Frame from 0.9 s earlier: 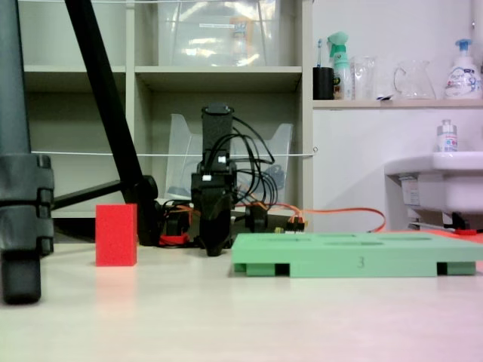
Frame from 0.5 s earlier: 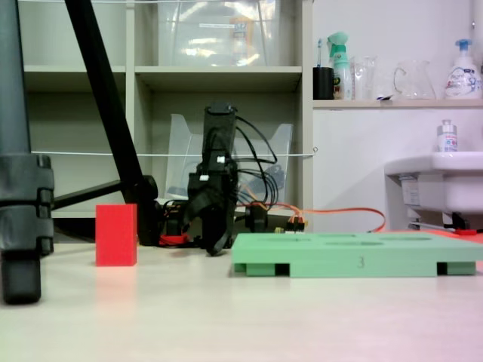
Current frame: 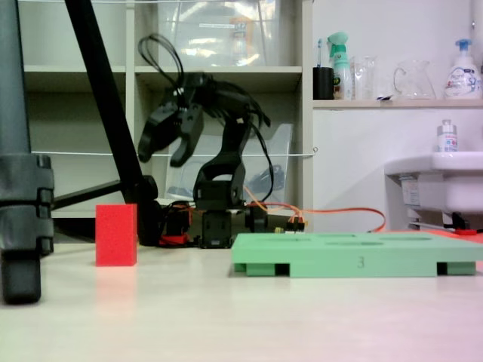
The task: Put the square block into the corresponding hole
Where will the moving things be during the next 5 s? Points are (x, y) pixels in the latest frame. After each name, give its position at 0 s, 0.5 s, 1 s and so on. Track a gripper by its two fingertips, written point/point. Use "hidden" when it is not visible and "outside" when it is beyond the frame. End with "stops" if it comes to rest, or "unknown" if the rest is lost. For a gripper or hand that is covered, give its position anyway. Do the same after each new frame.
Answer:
red square block: (116, 235) (116, 235) (116, 235) (118, 234) (125, 233) (155, 219) (221, 177) (271, 197) (321, 217) (338, 227) (337, 229)
black robot gripper: (143, 160)/(175, 164) (82, 174)/(133, 189) (86, 185)/(146, 198) (87, 203)/(147, 218) (101, 221)/(152, 227) (133, 212)/(178, 215) (200, 172)/(243, 175) (249, 194)/(294, 196) (297, 217)/(345, 217) (296, 204)/(350, 203) (265, 183)/(290, 183)

